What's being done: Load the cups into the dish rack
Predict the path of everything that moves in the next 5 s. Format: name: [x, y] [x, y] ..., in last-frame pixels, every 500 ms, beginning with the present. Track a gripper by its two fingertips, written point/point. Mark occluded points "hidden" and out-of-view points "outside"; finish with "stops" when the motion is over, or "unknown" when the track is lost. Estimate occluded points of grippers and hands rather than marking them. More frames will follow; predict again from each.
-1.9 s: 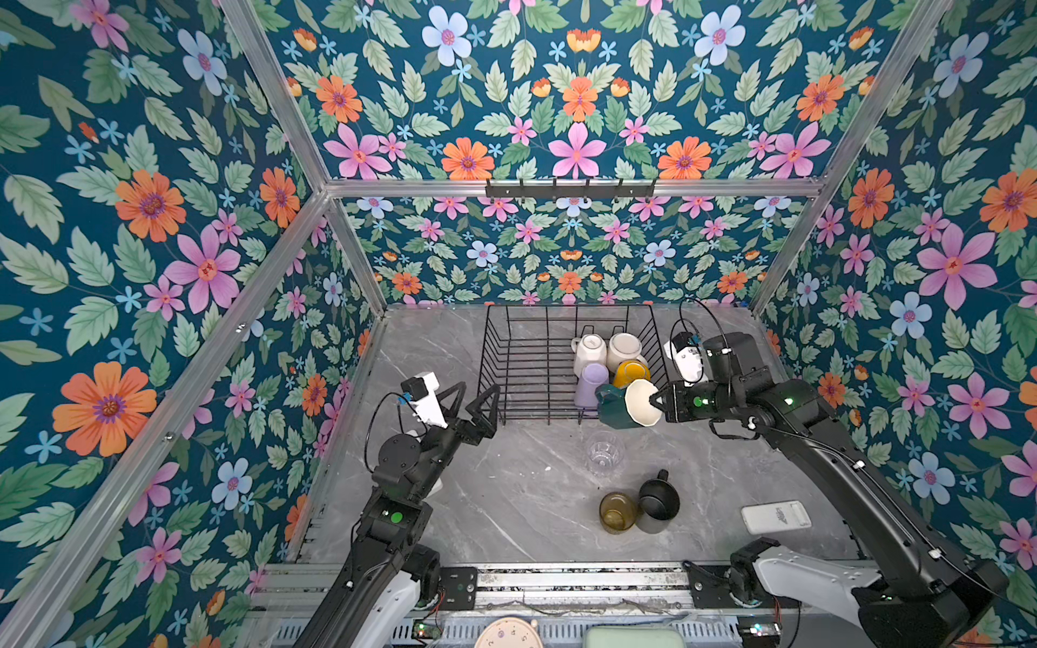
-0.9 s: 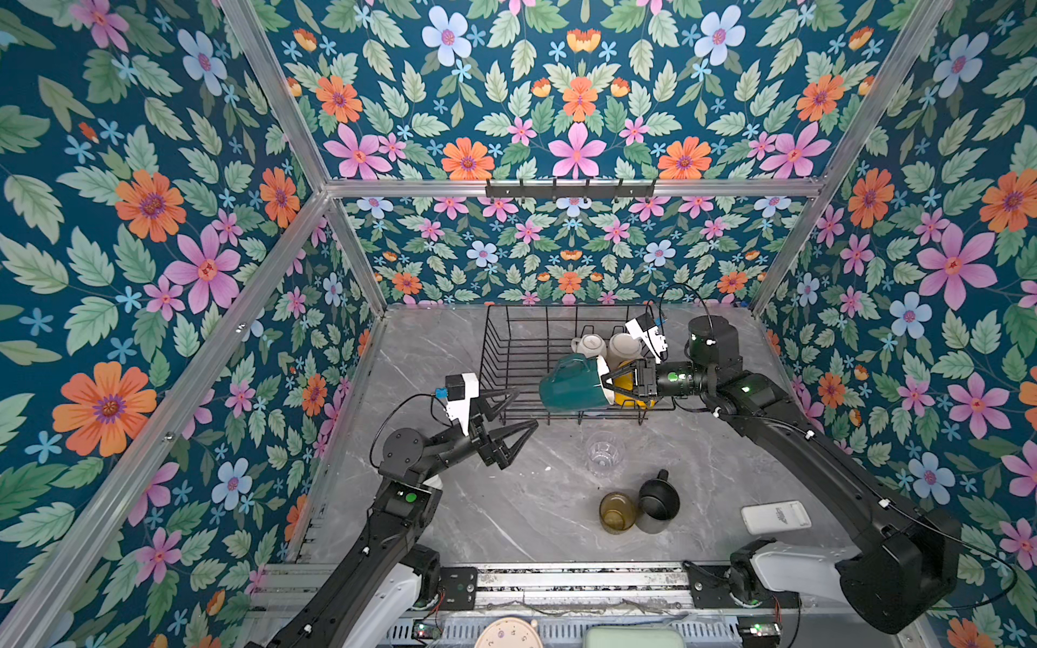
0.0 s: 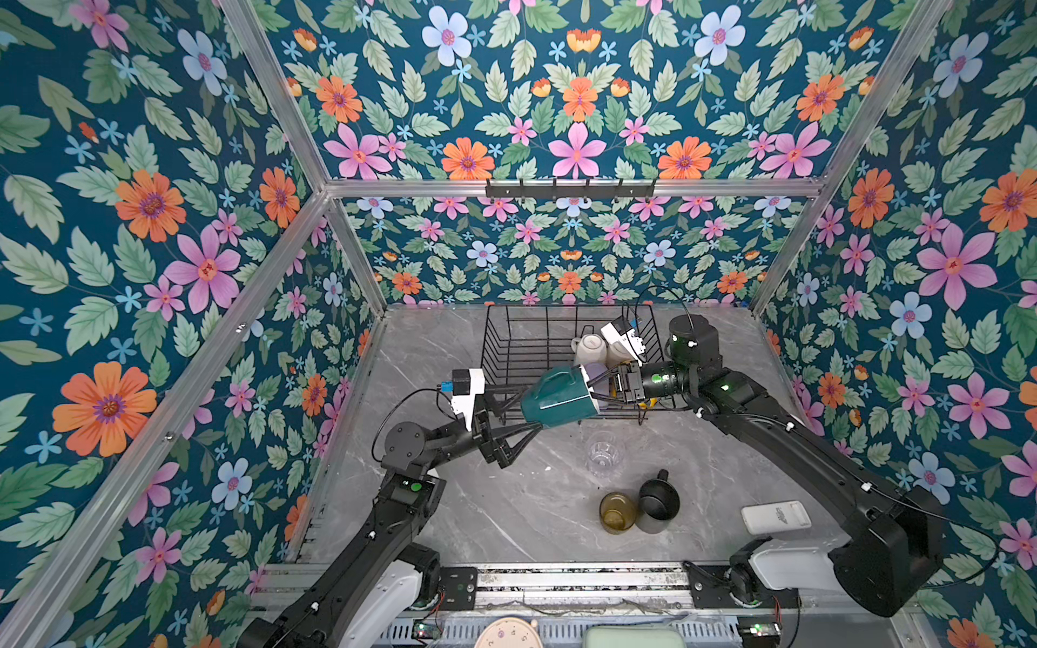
dark green mug with cream interior: [559, 397] [546, 398] [535, 399] [530, 400] [526, 398] [524, 396] [522, 395] [520, 393] [523, 370] [527, 343] [524, 332]
robot's left gripper: [526, 388]/[539, 422] [527, 389]/[539, 424] [529, 388]/[539, 423] [530, 386]/[539, 421] [529, 385]/[539, 418] [529, 385]/[537, 414] [525, 385]/[534, 414] [520, 382]/[532, 410] [514, 362]/[533, 381] [512, 344]/[539, 348] [506, 335]/[536, 338]
robot's right gripper: [580, 390]/[580, 390] [561, 393]/[561, 393] [555, 392]/[555, 393] [550, 394]/[550, 395] [546, 395]/[546, 396] [543, 393]/[544, 394] [542, 393]/[542, 393] [545, 387]/[546, 390] [583, 364]/[588, 371] [614, 371]/[638, 374] [624, 377]/[652, 378]

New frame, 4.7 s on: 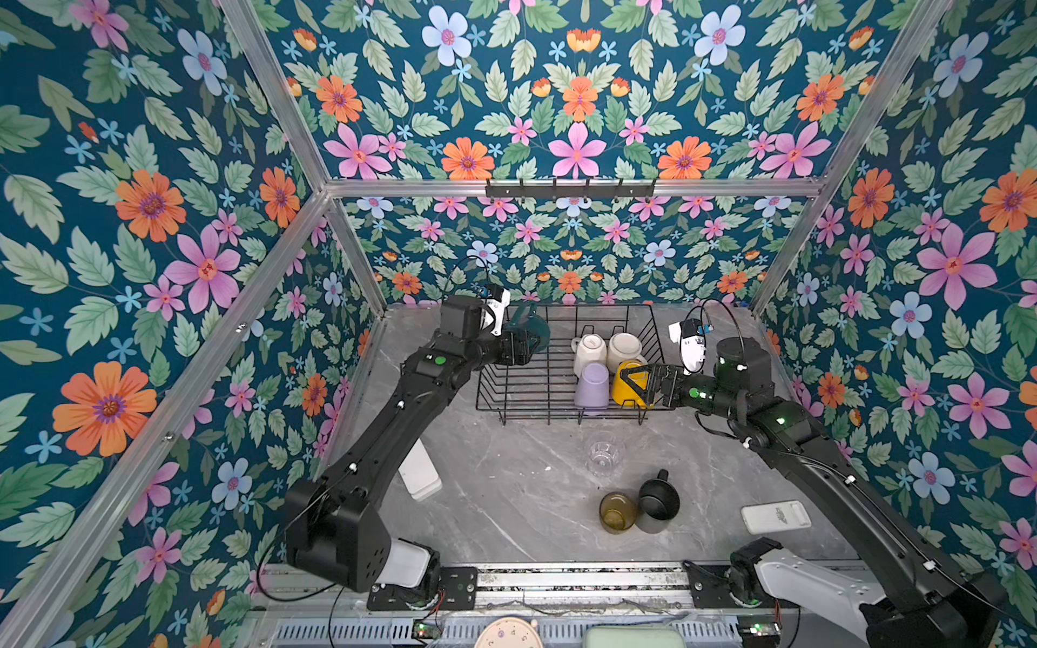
robot's left gripper: [510, 336]/[539, 338] [504, 334]/[533, 338] [501, 339]/[530, 343] [503, 345]/[530, 350] [501, 345]/[529, 349] [498, 344]/[531, 349] [495, 334]/[530, 338] [473, 330]/[514, 329] [448, 348]/[489, 343] [429, 363]/[470, 354] [427, 372]/[468, 361]
robot's right gripper: [622, 373]/[648, 374] [622, 382]/[650, 383] [622, 387]/[649, 389] [623, 390]/[649, 392] [621, 392]/[647, 394] [620, 390]/[646, 393] [628, 397]/[653, 399] [623, 438]/[646, 434] [615, 446]/[634, 443] [609, 447]/[615, 445] [604, 439]/[607, 438]

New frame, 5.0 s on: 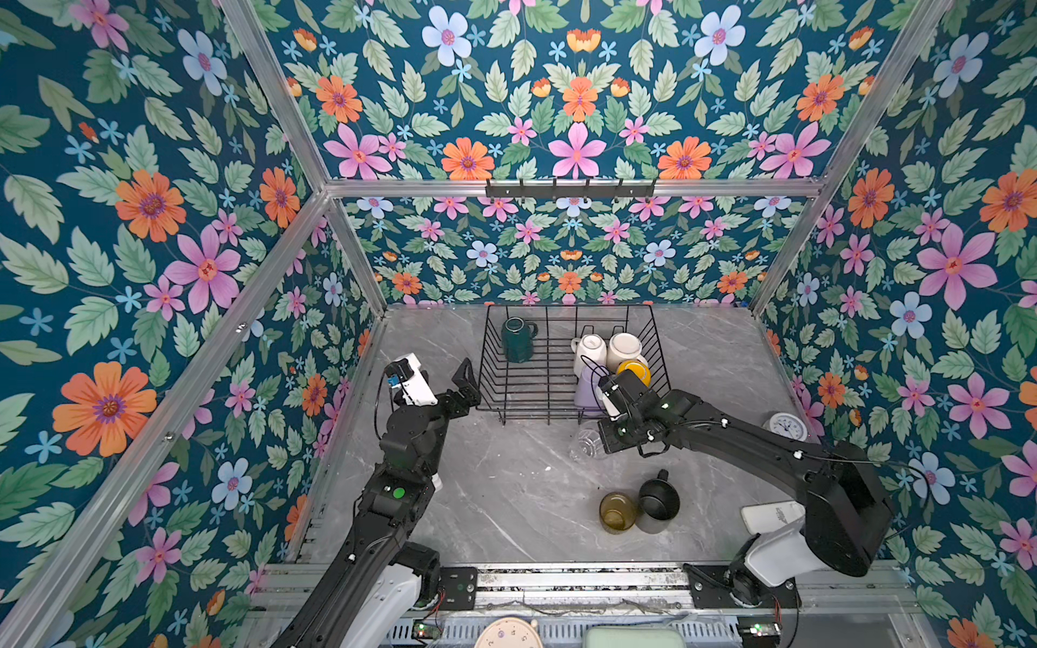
clear glass tumbler: [588, 444] [574, 419] [570, 399] [564, 400] [548, 402] [536, 402] [535, 399] [533, 395] [533, 394] [532, 386] [533, 355]
robot's left gripper: [427, 372]/[468, 361] [472, 364]/[508, 376] [521, 375]/[540, 408] [528, 381]/[545, 414] [532, 385]/[545, 420] [532, 386]/[544, 421] [535, 391]/[543, 416] [535, 389]/[542, 414] [532, 385]/[541, 412] [527, 377]/[539, 403] [526, 351]/[544, 368]
robot's right gripper: [604, 439]/[607, 438] [596, 417]/[598, 416] [586, 396]/[586, 396] [575, 397]/[575, 397] [556, 400]/[557, 400] [545, 400]/[545, 400] [541, 398]/[541, 398] [540, 396]/[540, 396] [540, 393]/[540, 394] [568, 379]/[573, 382] [608, 381]/[637, 381]

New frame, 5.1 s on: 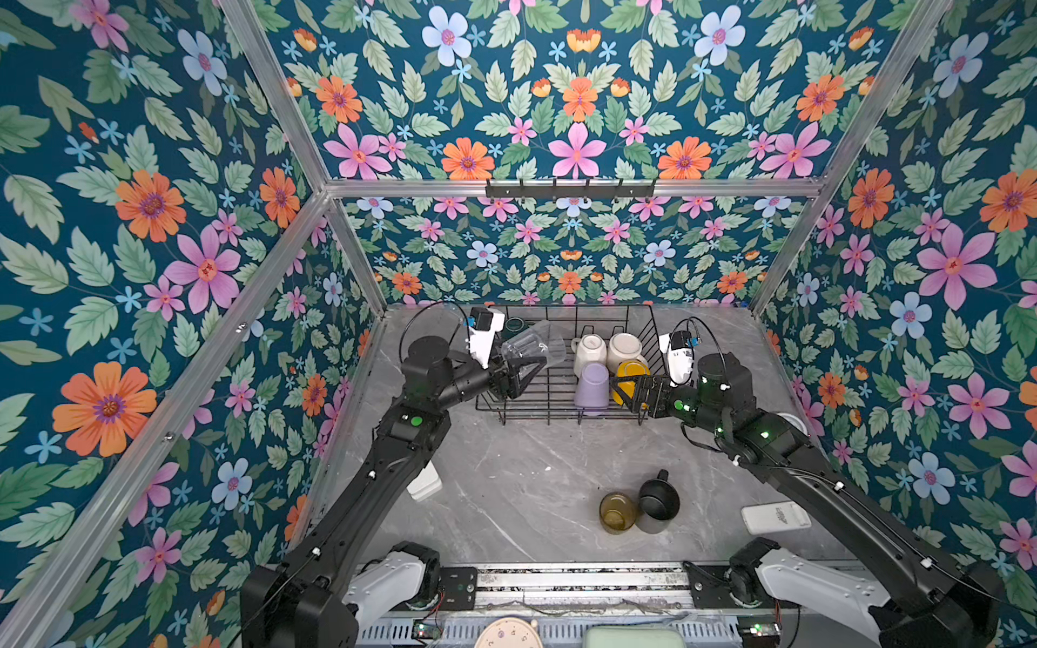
clear glass tumbler: [533, 348] [530, 329] [540, 329] [547, 331] stops
robot's left gripper: [524, 344]/[544, 358] [523, 328]/[546, 333] [532, 328]/[557, 330] [536, 337]/[561, 341] [535, 345]/[559, 349] [537, 346]/[561, 350] [535, 346]/[563, 350] [534, 342]/[564, 346] [524, 330]/[558, 332] [505, 323]/[543, 324] [494, 322]/[534, 321]
robot's right gripper: [612, 382]/[642, 381] [622, 389]/[654, 388] [626, 395]/[659, 394] [628, 400]/[660, 398] [626, 403]/[658, 402] [625, 404]/[657, 403] [625, 404]/[656, 403] [624, 402]/[657, 401] [643, 425]/[672, 424] [661, 480]/[682, 480] [667, 500]/[681, 501]

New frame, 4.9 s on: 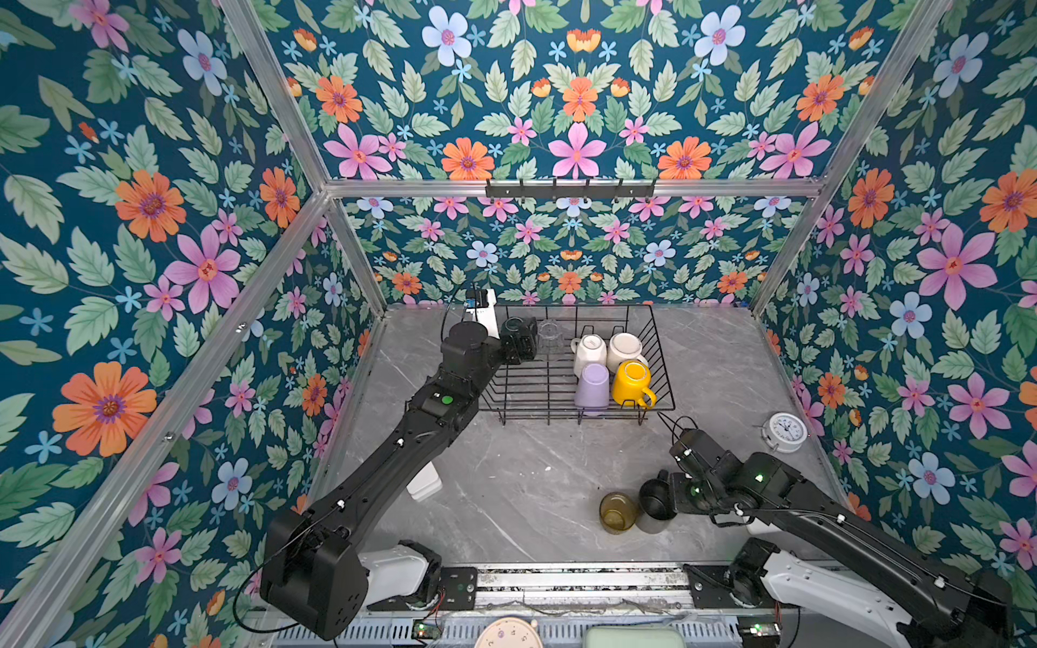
black mug: [656, 502] [658, 502] [658, 494] [663, 468] [659, 431] [641, 398] [615, 382] [594, 389] [588, 395] [572, 400] [558, 403]
robot's left gripper: [494, 321]/[534, 321] [492, 327]/[532, 324] [489, 332]/[529, 329] [479, 341]/[518, 337] [497, 357]/[531, 361] [538, 366]/[558, 387] [556, 374]/[563, 402] [558, 378]/[561, 408] [557, 379]/[559, 412] stops
robot's right gripper: [667, 498]/[682, 499] [669, 497]/[677, 498] [674, 494]/[677, 494] [681, 472]/[684, 473] [682, 434]/[684, 435] [660, 398]/[662, 399] [631, 377]/[632, 377] [609, 381]/[610, 380] [608, 382]/[609, 380] [588, 385]/[589, 383] [573, 389]/[573, 387]

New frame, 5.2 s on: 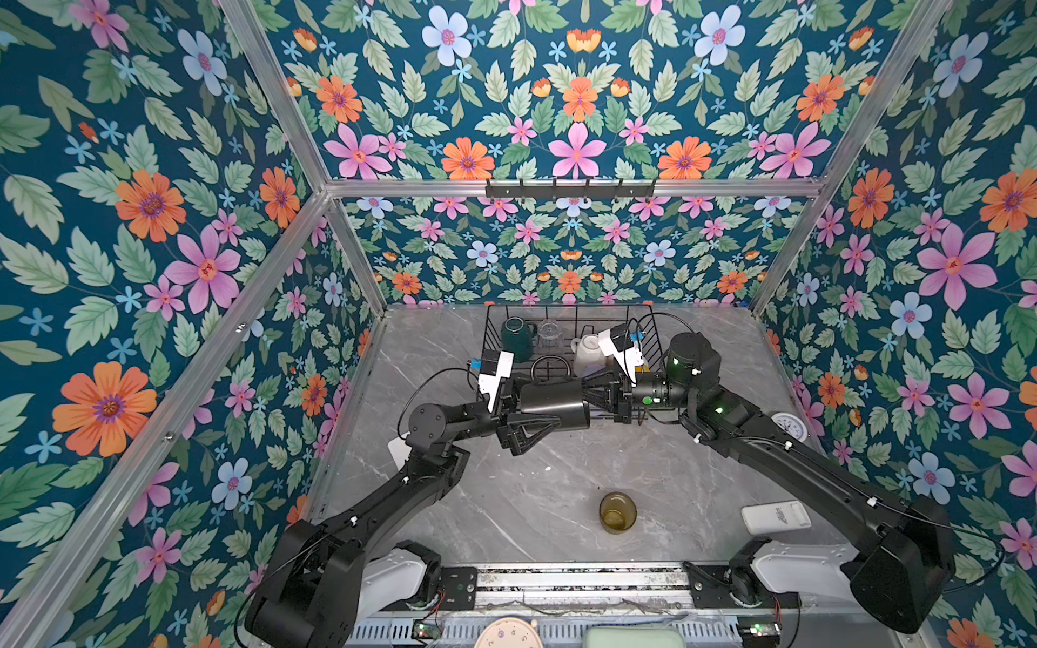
black mug: [553, 403] [550, 404] [547, 404] [546, 403] [546, 395] [537, 367] [521, 355] [514, 360] [516, 369] [519, 376] [520, 381]
robot's left gripper: [558, 384]/[559, 417] [558, 388]/[558, 416] [557, 388]/[557, 417] [555, 387]/[556, 415] [553, 385]/[558, 412] [536, 357]/[559, 370] [506, 352]/[539, 358] [499, 359]/[532, 365] [502, 367]/[533, 374] [506, 377]/[535, 384] [506, 380]/[536, 387]
robot's right gripper: [569, 389]/[569, 387] [563, 392]/[563, 389] [561, 389]/[561, 387] [562, 387]/[562, 382] [574, 382]/[581, 367] [604, 373]/[631, 363] [611, 378]/[642, 373] [614, 387]/[646, 383] [616, 394]/[648, 390] stops

